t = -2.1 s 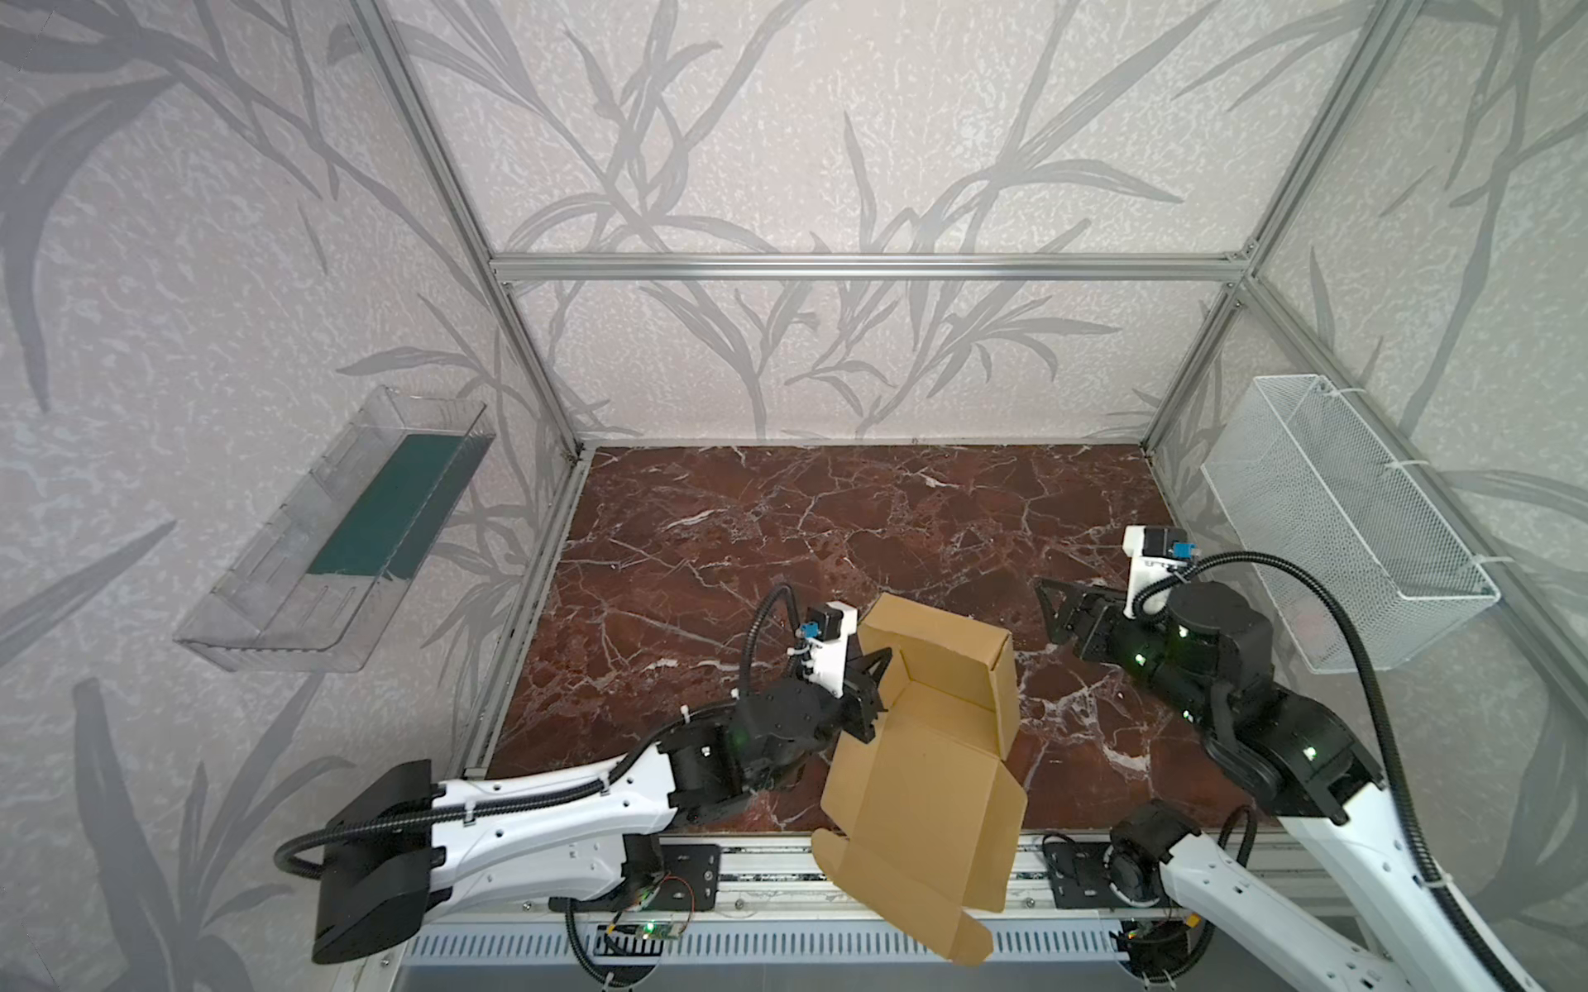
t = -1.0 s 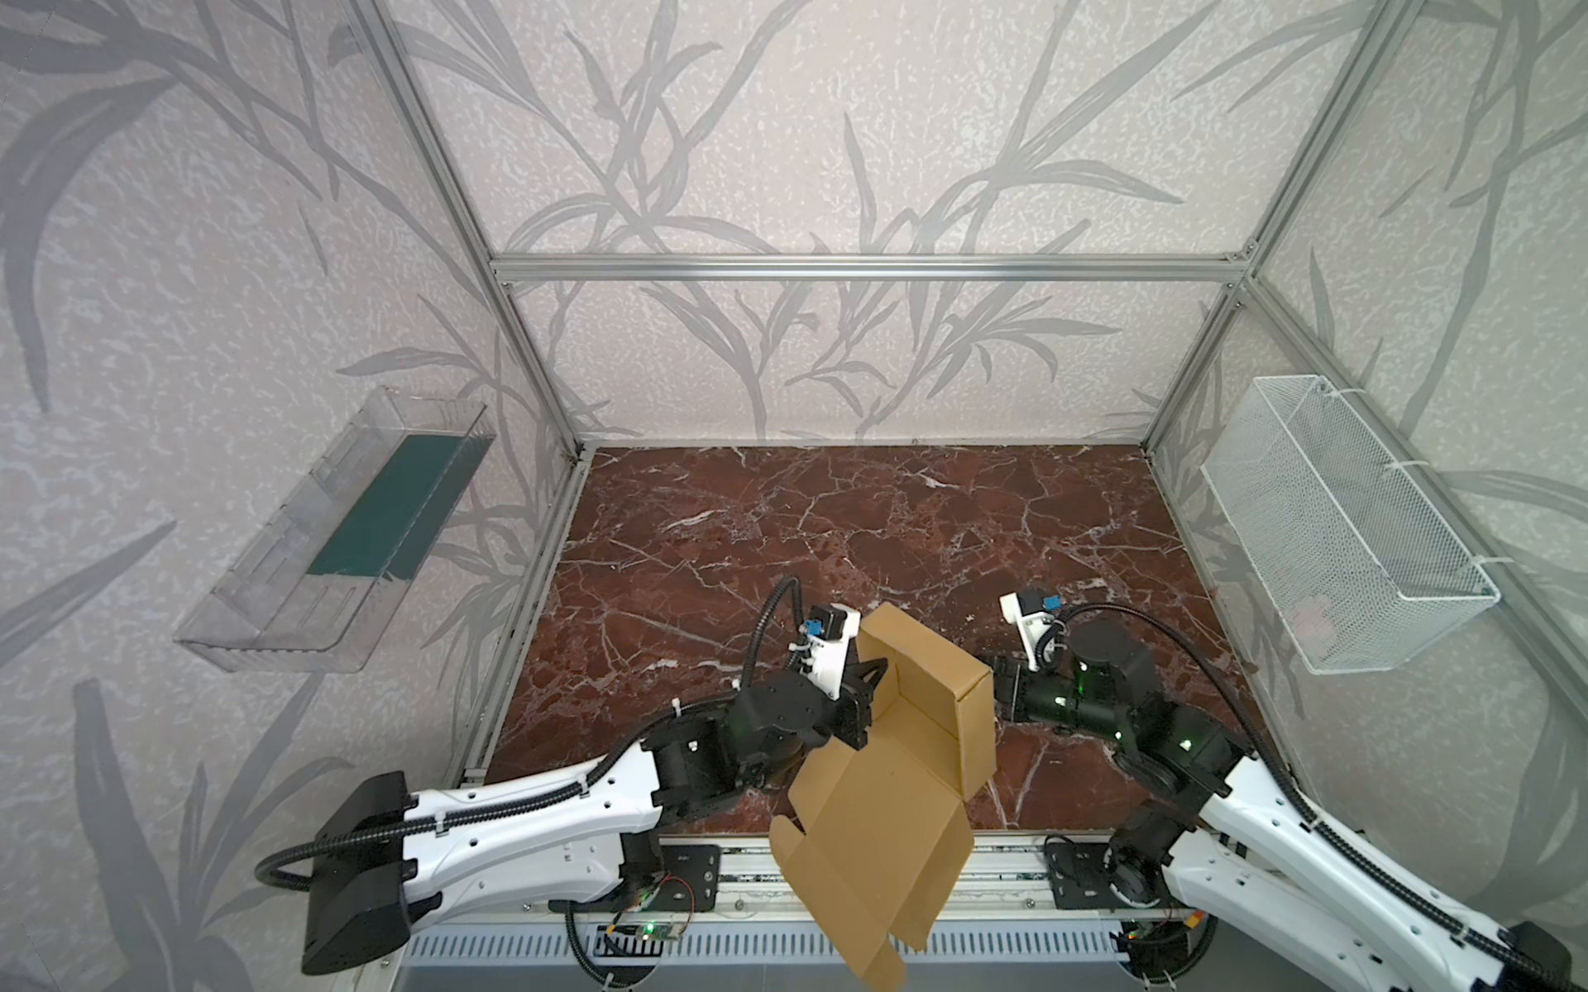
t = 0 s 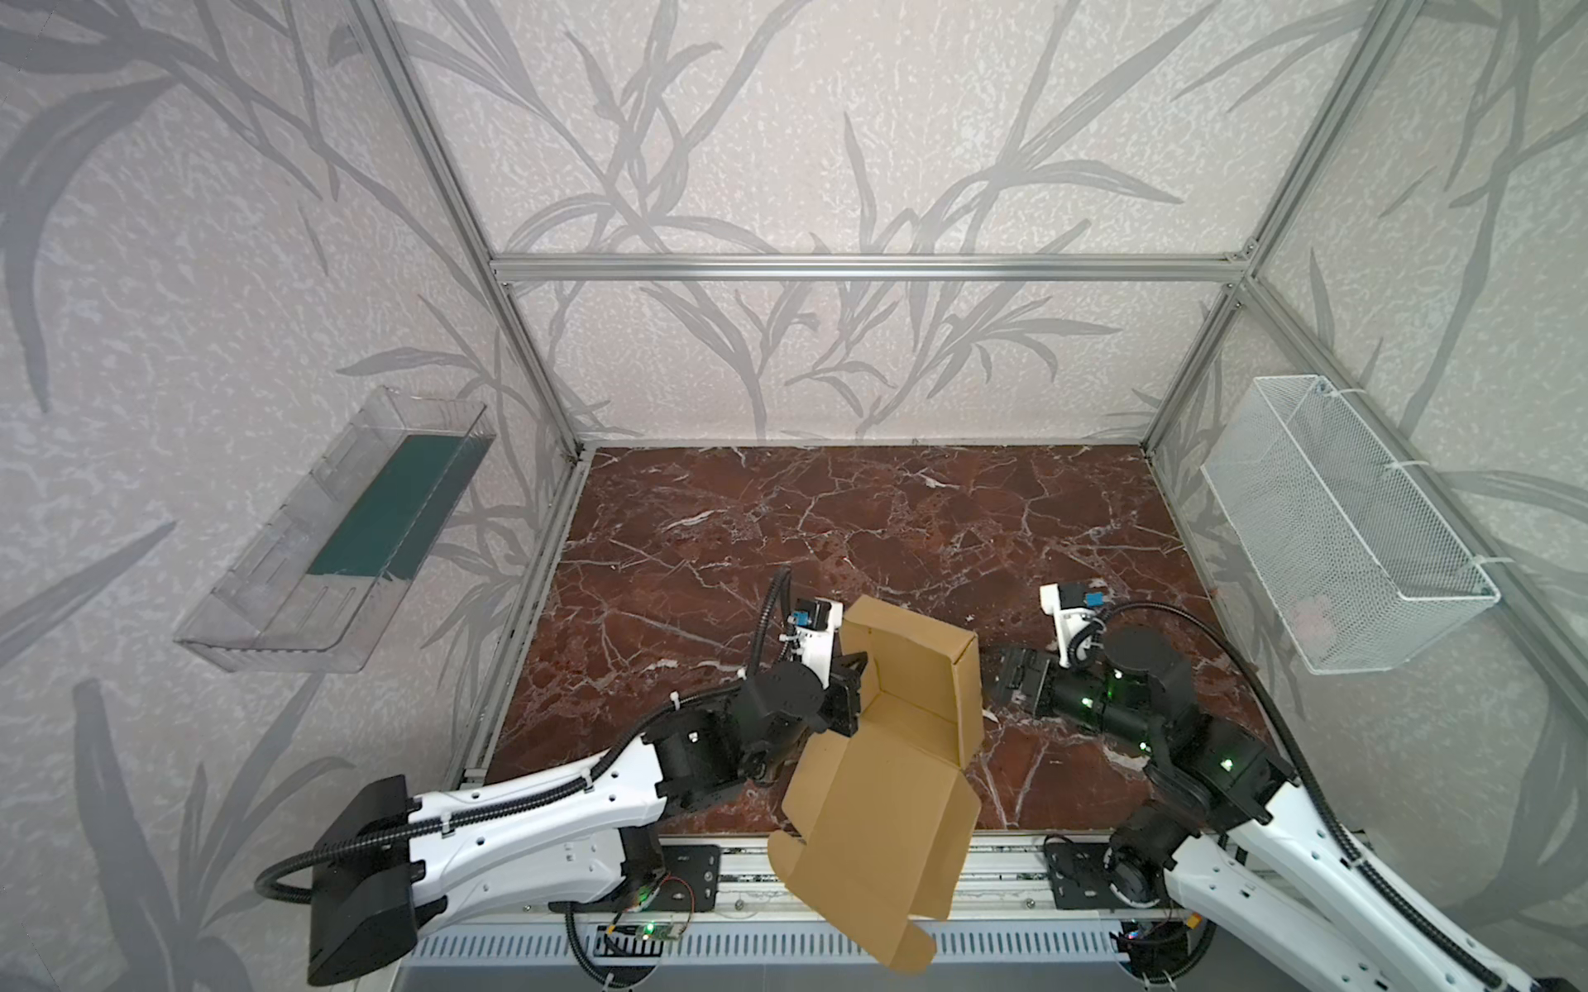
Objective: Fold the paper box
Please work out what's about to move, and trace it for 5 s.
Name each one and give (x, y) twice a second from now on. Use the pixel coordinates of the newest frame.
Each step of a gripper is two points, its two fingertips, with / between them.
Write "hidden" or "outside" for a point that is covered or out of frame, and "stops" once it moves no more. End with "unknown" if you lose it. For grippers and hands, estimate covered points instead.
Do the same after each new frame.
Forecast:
brown cardboard box: (883, 776) (863, 786) (856, 777) (857, 760) (857, 748) (856, 746) (856, 746) (856, 746) (856, 746) (840, 737) (848, 714)
robot's left gripper: (863, 655)/(863, 655) (825, 675)/(825, 675) (819, 700)/(819, 700) (811, 706)/(824, 710) (815, 633)/(840, 640) (737, 647)/(783, 646) (714, 673)/(761, 667) stops
robot's right gripper: (963, 652)/(1002, 657) (1008, 634)/(1051, 650) (1002, 649)/(1046, 664) (997, 664)/(1040, 677) (973, 685)/(1013, 693) (930, 722)/(976, 711) (906, 666)/(935, 653) (892, 671)/(909, 657) (899, 681)/(914, 667) (910, 682)/(916, 676) (945, 695)/(947, 693)

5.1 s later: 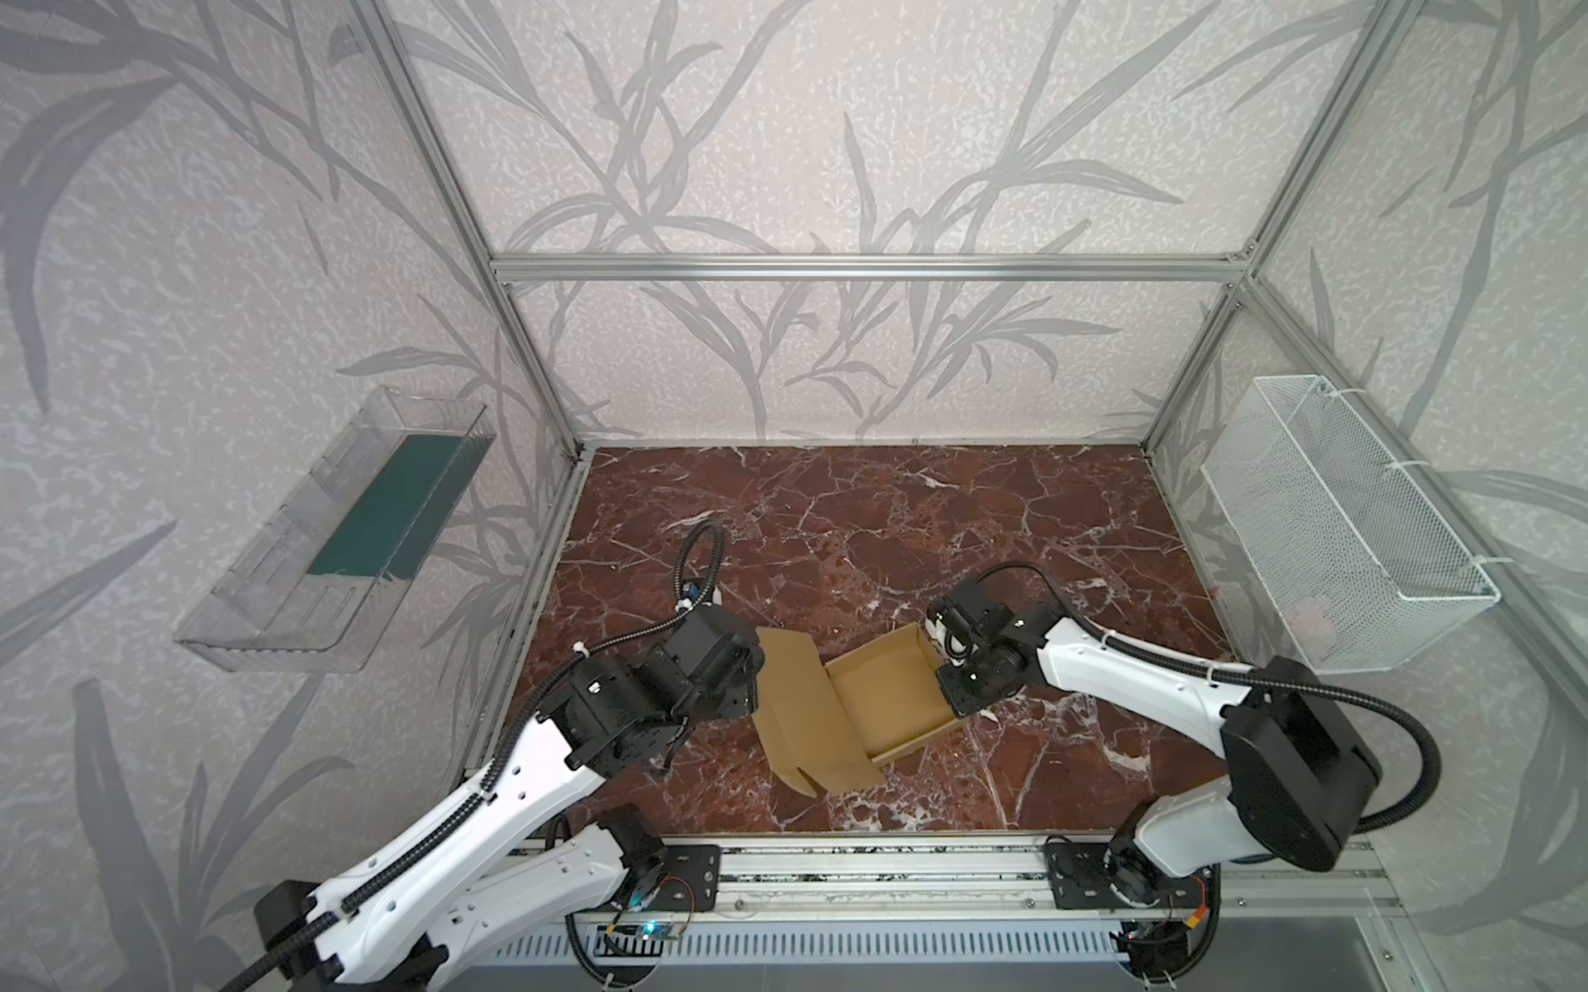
brown cardboard box: (851, 709) (851, 707) (846, 697) (817, 680) (798, 668) (796, 664) (794, 660) (794, 660) (794, 660) (796, 660) (814, 660)
robot's left gripper: (705, 674)/(752, 671) (706, 664)/(754, 662) (686, 611)/(740, 608) (680, 643)/(734, 638) (667, 694)/(718, 685) (682, 722)/(729, 713) (697, 700)/(737, 691) (708, 686)/(738, 682) (716, 684)/(733, 682) (725, 676)/(730, 676) (739, 673)/(739, 673)
robot's right gripper: (953, 698)/(957, 697) (949, 737)/(964, 734) (937, 762)/(953, 760) (885, 797)/(906, 792) (839, 798)/(862, 791) (825, 785)/(851, 774) (852, 774)/(877, 756) (864, 764)/(889, 741) (866, 764)/(890, 740) (867, 765)/(891, 741) (902, 705)/(932, 686)

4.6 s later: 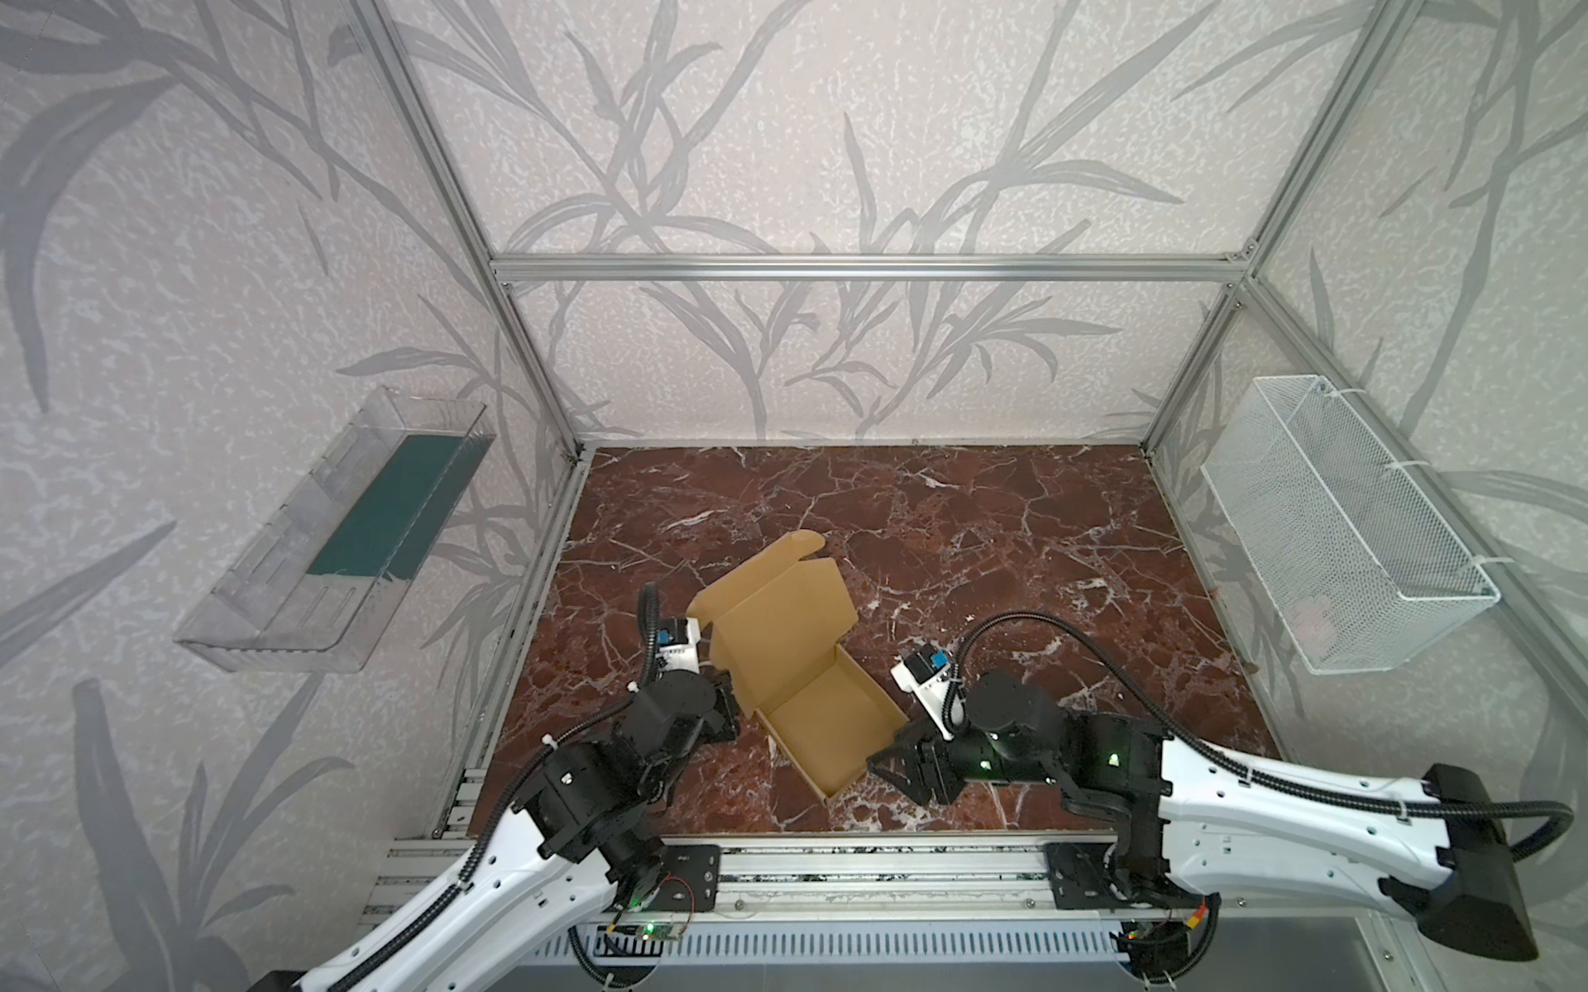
brown cardboard box: (797, 660) (819, 660) (862, 662) (876, 659) (883, 667) (901, 712) (892, 736) (898, 742) (895, 736) (895, 736) (893, 720)
robot's left gripper: (727, 676)/(729, 676) (749, 670)/(749, 670) (796, 653)/(797, 653) (815, 655)/(816, 655) (826, 671)/(826, 671) (836, 697)/(836, 697) (832, 715)/(832, 715) (832, 714)/(832, 715) (833, 715)/(833, 715) (828, 726)/(828, 727) (817, 700)/(817, 700)
robot's right gripper: (868, 765)/(893, 740) (922, 684)/(953, 668) (980, 661)/(1019, 653) (985, 664)/(1022, 654) (961, 650)/(990, 630) (948, 630)/(971, 607) (936, 624)/(949, 603) (915, 614)/(919, 596) (906, 629)/(900, 609) (918, 626)/(917, 618) (947, 630)/(947, 629)

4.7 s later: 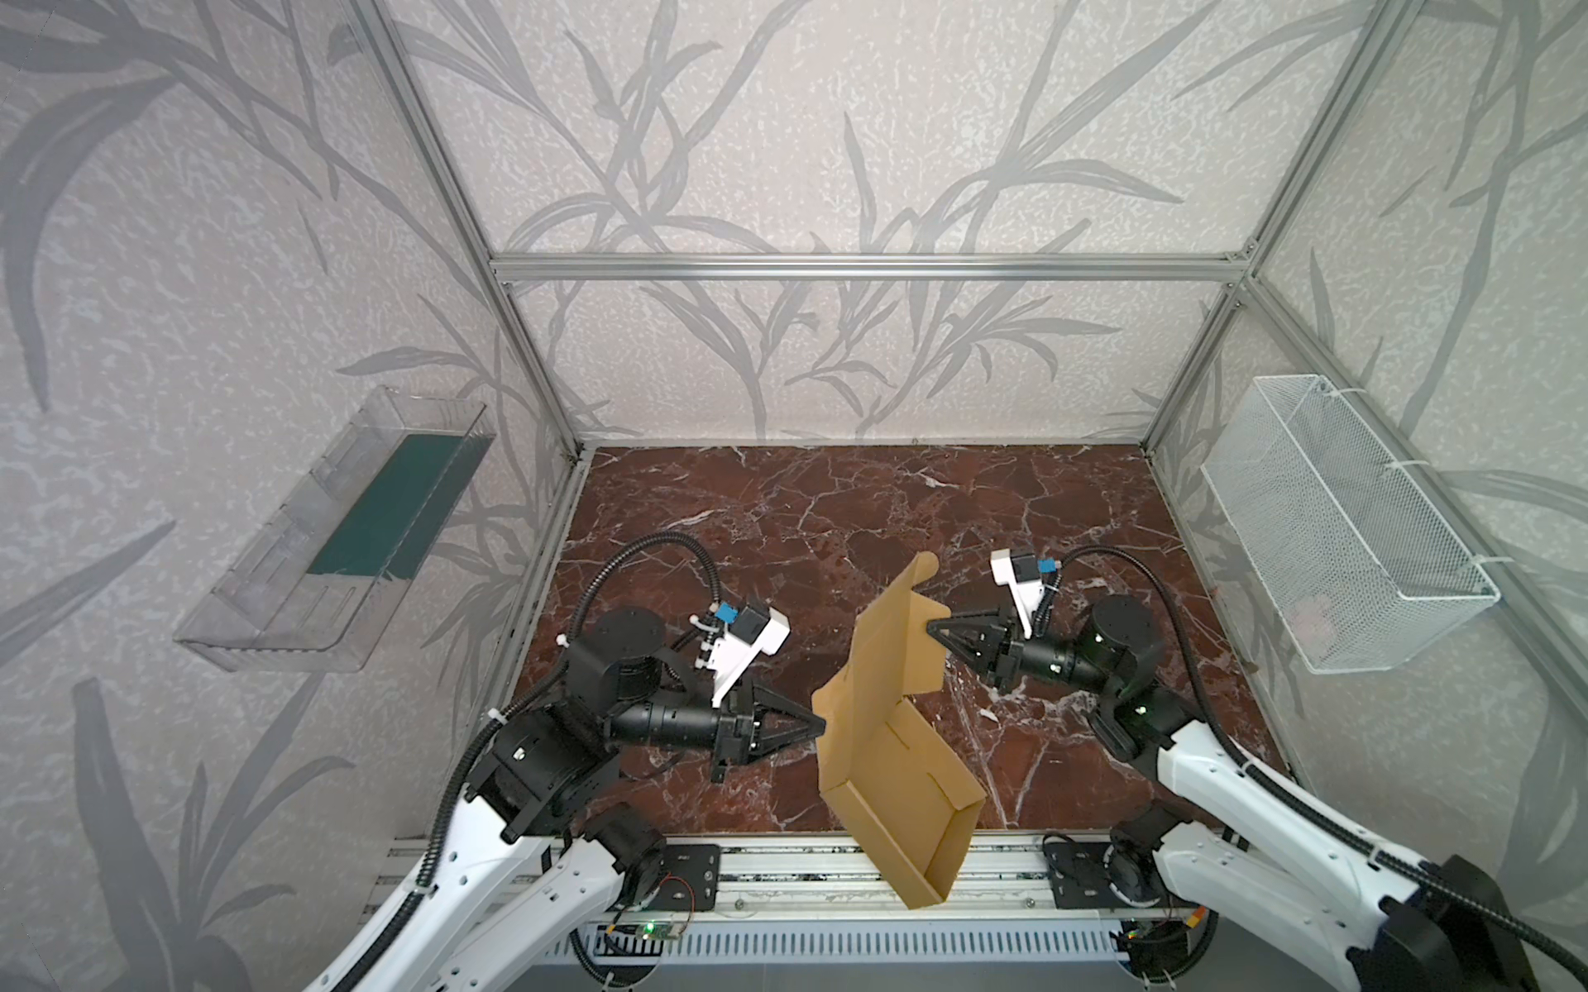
brown cardboard box: (896, 739) (892, 707) (887, 675) (886, 644) (885, 618) (886, 611) (897, 614) (893, 621) (894, 625) stops
robot's left gripper: (824, 725)/(824, 725) (810, 677)/(811, 677) (804, 630)/(805, 630) (814, 603)/(815, 603) (820, 577)/(821, 577) (818, 575)/(818, 575) (832, 586)/(833, 586) (831, 591)/(831, 591) (834, 598)/(834, 598) (838, 606)/(838, 606) (850, 617)/(850, 616)
robot's right gripper: (928, 627)/(929, 623) (956, 632)/(957, 631) (960, 615)/(961, 615) (959, 597)/(960, 597) (952, 569)/(953, 569) (943, 562)/(945, 561) (952, 557)/(954, 557) (947, 566)/(949, 566) (946, 573)/(948, 573) (944, 580)/(946, 580) (944, 590)/(945, 590)

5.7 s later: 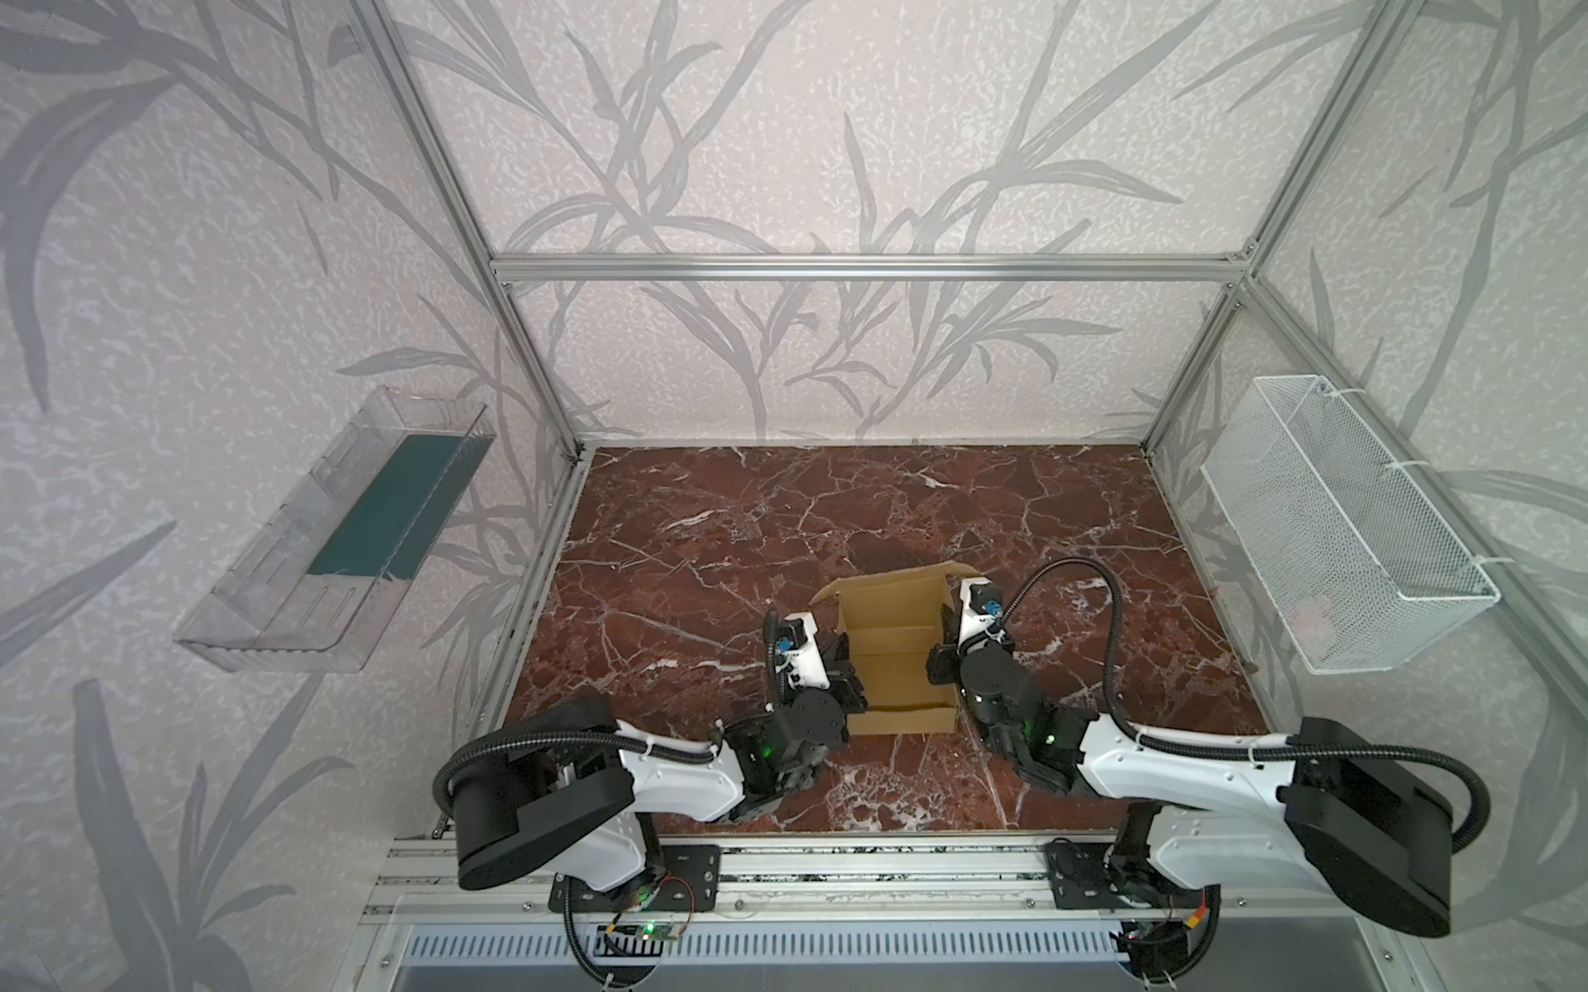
brown cardboard box: (896, 650) (891, 660) (893, 669) (892, 674) (890, 678) (881, 684) stops
robot's left gripper: (845, 637)/(846, 637) (845, 643)/(845, 643) (846, 649)/(846, 649) (845, 654)/(845, 654) (844, 659)/(844, 659) (840, 664)/(840, 664) (833, 672)/(833, 672) (830, 675)/(830, 675) (813, 676)/(829, 678) (780, 672)/(831, 678) (745, 672)/(801, 681)
robot's right gripper: (942, 609)/(944, 609) (942, 624)/(944, 624) (943, 633)/(946, 632) (940, 633)/(942, 633) (935, 636)/(937, 636) (930, 648)/(931, 648) (930, 657)/(932, 657) stops

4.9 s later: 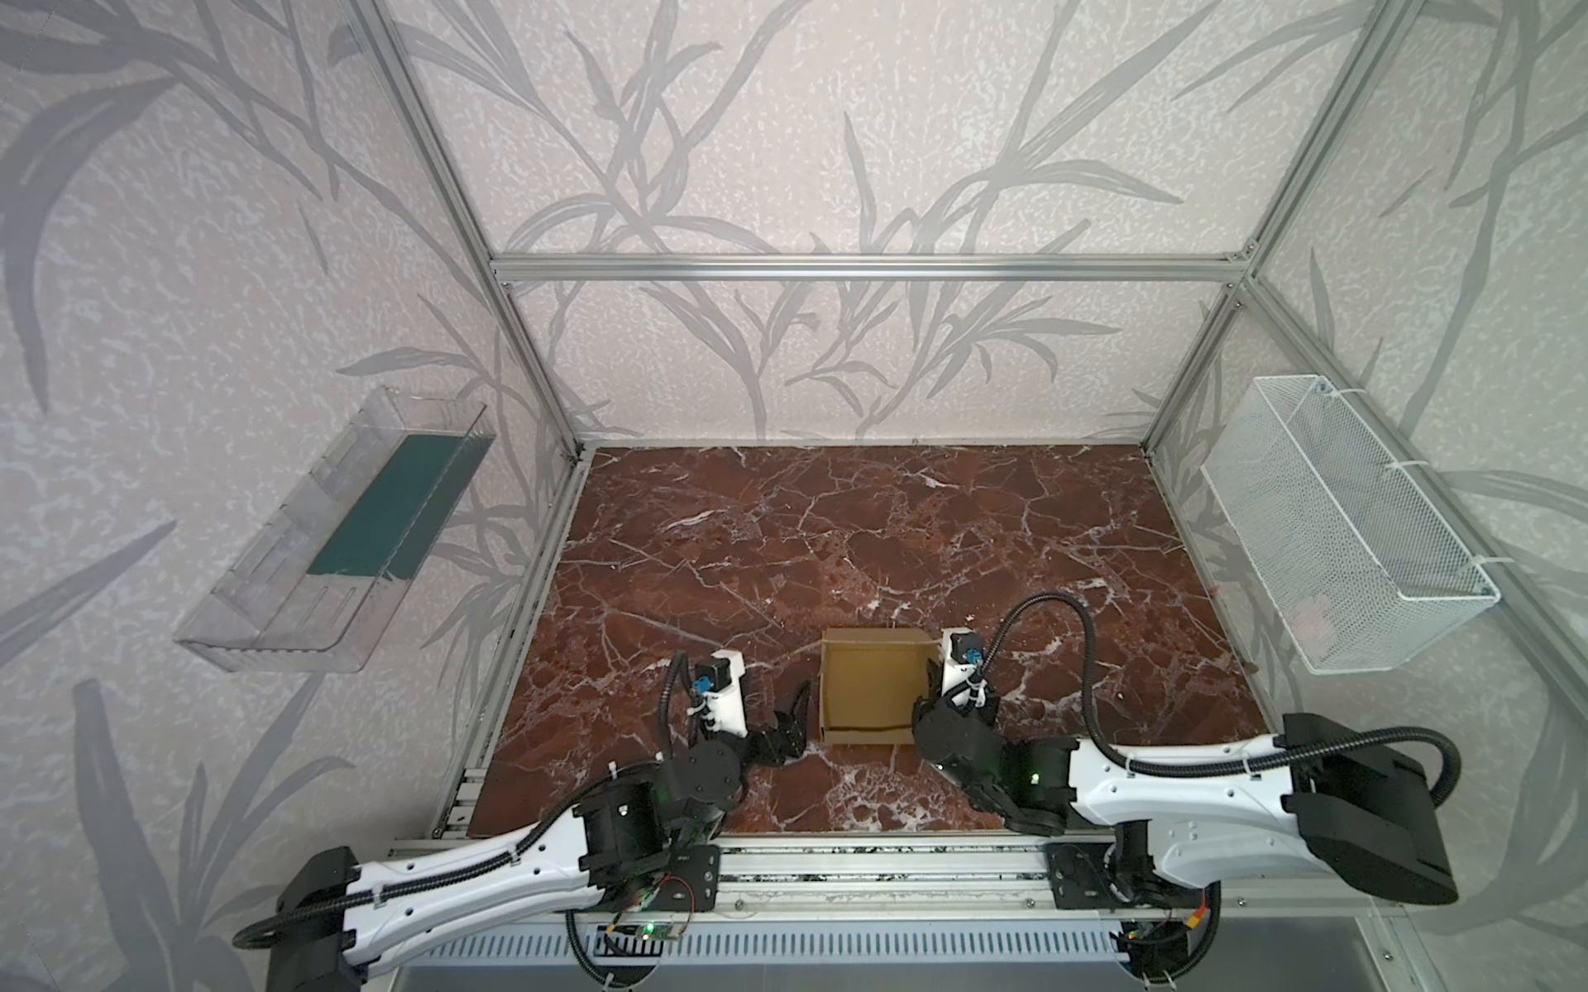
robot's left gripper: (754, 674)/(807, 683) (731, 673)/(790, 682) (724, 637)/(791, 646) (761, 608)/(826, 611) (788, 638)/(846, 639) (796, 671)/(848, 666) (799, 696)/(846, 686) (799, 711)/(845, 701) (791, 698)/(843, 690) (774, 687)/(829, 679) (779, 711)/(834, 702)
robot's right gripper: (929, 663)/(931, 663) (927, 680)/(950, 677) (965, 666)/(993, 661) (918, 624)/(947, 614) (897, 635)/(921, 628) (902, 657)/(926, 652) (905, 676)/(927, 672) (906, 694)/(928, 691) (914, 690)/(938, 686) (926, 682)/(952, 674) (923, 695)/(948, 686)

